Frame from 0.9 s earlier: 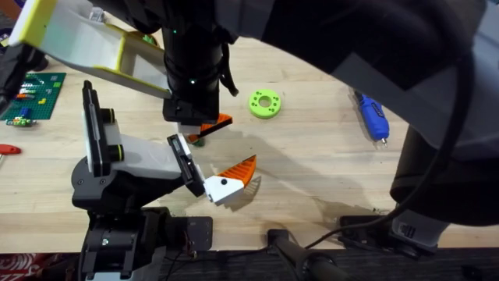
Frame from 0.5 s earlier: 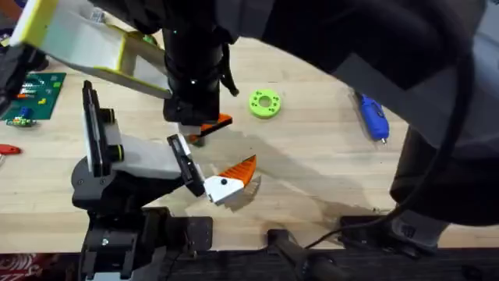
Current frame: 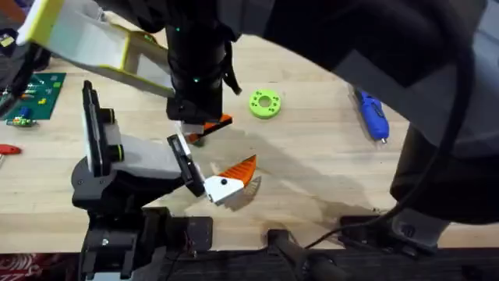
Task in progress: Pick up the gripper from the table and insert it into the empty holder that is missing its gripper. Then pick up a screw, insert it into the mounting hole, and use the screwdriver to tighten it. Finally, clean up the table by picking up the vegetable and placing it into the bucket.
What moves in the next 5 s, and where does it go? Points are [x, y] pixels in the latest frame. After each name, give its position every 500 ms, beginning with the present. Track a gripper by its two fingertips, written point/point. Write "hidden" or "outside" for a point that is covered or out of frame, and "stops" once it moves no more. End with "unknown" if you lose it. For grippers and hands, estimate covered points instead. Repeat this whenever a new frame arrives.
right gripper: [195, 130]/[196, 123] [196, 130]/[196, 123] [196, 131]/[197, 124] [196, 132]/[197, 124] [196, 133]/[196, 125] [196, 133]/[196, 125] [196, 133]/[196, 125] [197, 151]/[199, 111] [199, 157]/[203, 101] [211, 128]/[222, 75] [251, 80]/[266, 34]

